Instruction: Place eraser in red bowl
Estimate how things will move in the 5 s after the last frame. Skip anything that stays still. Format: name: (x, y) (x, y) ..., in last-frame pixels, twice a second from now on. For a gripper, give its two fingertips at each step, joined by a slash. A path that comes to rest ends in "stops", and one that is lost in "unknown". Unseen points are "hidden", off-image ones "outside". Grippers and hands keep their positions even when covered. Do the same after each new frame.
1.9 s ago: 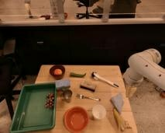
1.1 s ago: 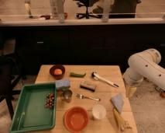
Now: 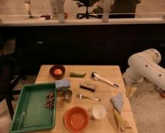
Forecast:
robot's right gripper: (127, 97)/(122, 79) (126, 96)/(122, 78) (117, 92)/(116, 76) (112, 91)/(114, 76) (112, 91)/(114, 76) (104, 90)/(111, 77) (100, 89)/(108, 77) (94, 91)/(99, 78) (91, 93)/(94, 79) (89, 92)/(92, 80) (89, 93)/(92, 81)

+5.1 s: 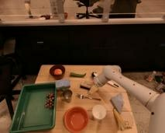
whiteboard eraser: (88, 86) (88, 86) (88, 86) (88, 86) (88, 85) (87, 84) (82, 84) (78, 84) (77, 88) (75, 92) (73, 97)
robot's right gripper: (89, 93)/(92, 82) (89, 93)/(92, 82) (89, 92)/(92, 83) (90, 88)/(90, 86) (90, 88)/(90, 87) (90, 84)/(90, 84) (87, 83)/(87, 82) (83, 84)/(83, 83) (80, 92)/(80, 91) (80, 94)/(79, 93) (78, 95)/(78, 94)

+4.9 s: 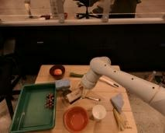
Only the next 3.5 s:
whiteboard eraser: (74, 96) (68, 102) (67, 112) (73, 115) (72, 119) (72, 120) stops
robot's right gripper: (80, 95)/(79, 94) (72, 99)/(71, 98) (72, 107)/(71, 107) (78, 112)/(77, 112) (77, 116)/(76, 116) (77, 117)/(76, 116) (82, 120)/(71, 113) (85, 121)/(68, 111)

